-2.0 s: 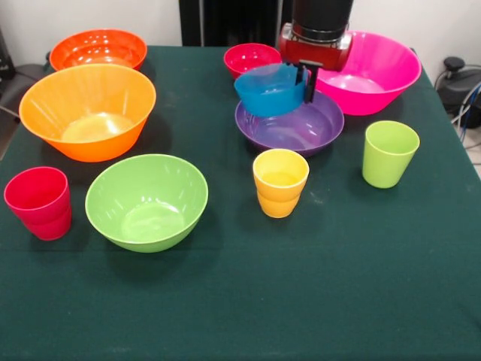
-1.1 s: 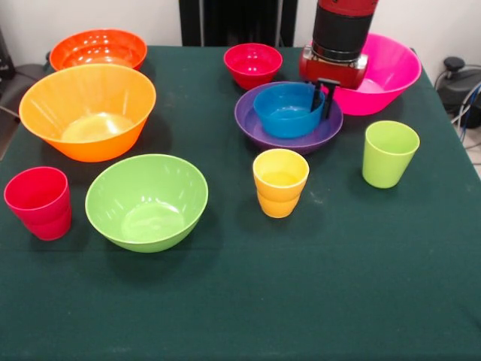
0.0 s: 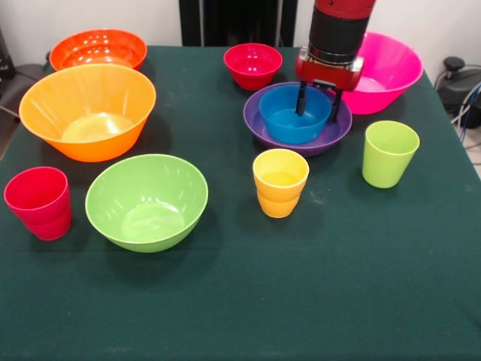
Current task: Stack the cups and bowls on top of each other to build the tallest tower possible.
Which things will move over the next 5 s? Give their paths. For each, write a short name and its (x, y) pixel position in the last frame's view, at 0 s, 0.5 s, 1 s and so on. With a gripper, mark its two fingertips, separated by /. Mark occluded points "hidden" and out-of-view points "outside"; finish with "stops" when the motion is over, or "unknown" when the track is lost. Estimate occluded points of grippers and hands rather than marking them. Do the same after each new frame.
small blue bowl: (295, 114) (285, 110) (282, 110) (291, 118) stops
gripper: (329, 121)/(306, 116) (322, 110)/(299, 104) (312, 92)/(288, 86) (323, 90)/(297, 85) (331, 88)/(306, 84) (333, 82)/(307, 77) (336, 74)/(310, 69) (337, 69)/(311, 65) (337, 67)/(311, 63) (339, 67)/(313, 63) (346, 66)/(320, 63)

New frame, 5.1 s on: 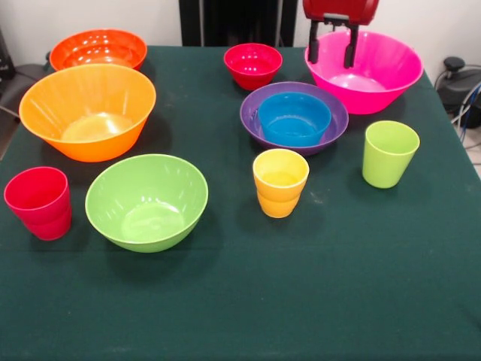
gripper: (347, 66)/(321, 62) (351, 66)/(325, 62) (352, 66)/(325, 62) (352, 66)/(326, 62) (354, 65)/(328, 62) (354, 65)/(328, 62) (347, 67)/(321, 64) (335, 64)/(309, 60) (329, 61)/(304, 57) (331, 63)/(306, 59) (332, 63)/(307, 59)

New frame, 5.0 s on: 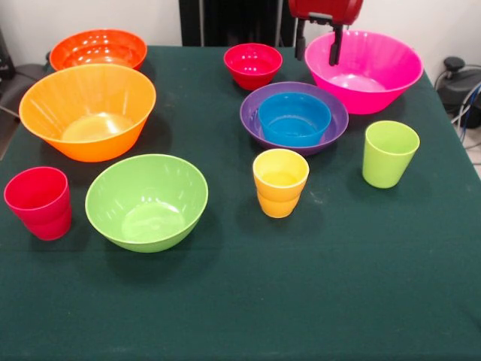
gripper: (332, 63)/(307, 59) (335, 63)/(310, 58) (337, 62)/(312, 57) (336, 61)/(311, 57) (334, 61)/(310, 57) (334, 61)/(309, 57) (312, 69)/(289, 64) (300, 79)/(278, 74) (306, 77)/(284, 72) (315, 71)/(291, 68) (335, 57)/(311, 55)

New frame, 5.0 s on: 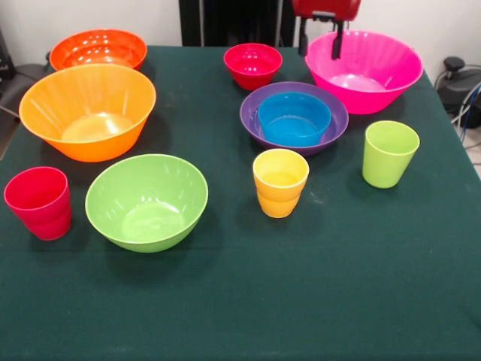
large pink bowl: (363, 71) (363, 71) (363, 71) (363, 71) (363, 71) (363, 71) (360, 70) (352, 65) (351, 65) (362, 71) (362, 71)
gripper: (335, 57)/(311, 55) (356, 51)/(332, 49) (358, 56)/(334, 55) (339, 50)/(316, 48) (332, 47)/(309, 45) (324, 55)/(303, 52) (317, 59)/(296, 56) (314, 60)/(294, 57) (316, 60)/(295, 57) (324, 57)/(302, 54) (328, 58)/(307, 55)

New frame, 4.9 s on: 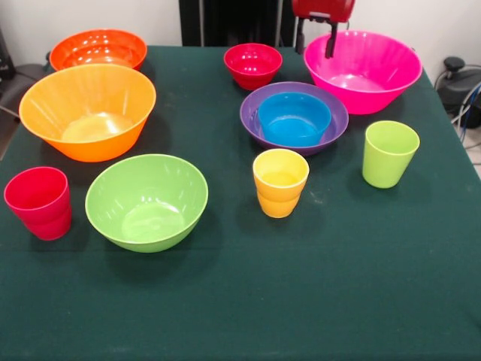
large pink bowl: (362, 71) (362, 71) (362, 71) (362, 71) (363, 72) (369, 72) (375, 68) (382, 58) (392, 49) (376, 45) (345, 42)
gripper: (328, 57)/(306, 53) (328, 63)/(306, 59) (326, 66)/(305, 63) (324, 67)/(306, 64) (318, 66)/(314, 66) (319, 66)/(315, 65) (330, 54)/(330, 54) (336, 43)/(336, 43) (346, 30)/(346, 30) (325, 24)/(325, 24) (291, 17)/(291, 17)

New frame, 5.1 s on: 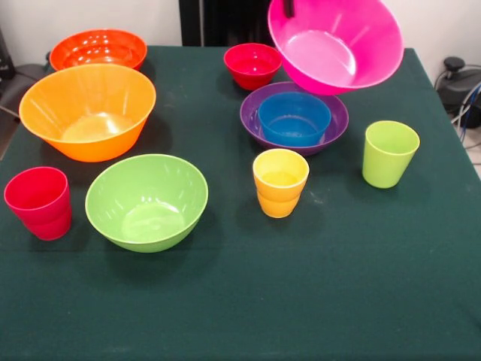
large pink bowl: (335, 41) (342, 33) (350, 19) (345, 22) (341, 42) (338, 63) (333, 76) (327, 82) (325, 84) (319, 87) (309, 89)
gripper: (288, 16)/(288, 16) (293, 8)/(293, 8) outside outside (283, 19)/(283, 19) (284, 46)/(284, 46) (279, 60)/(279, 60) (271, 70)/(271, 70) (269, 74)/(269, 74) (264, 82)/(264, 82) (253, 87)/(253, 87)

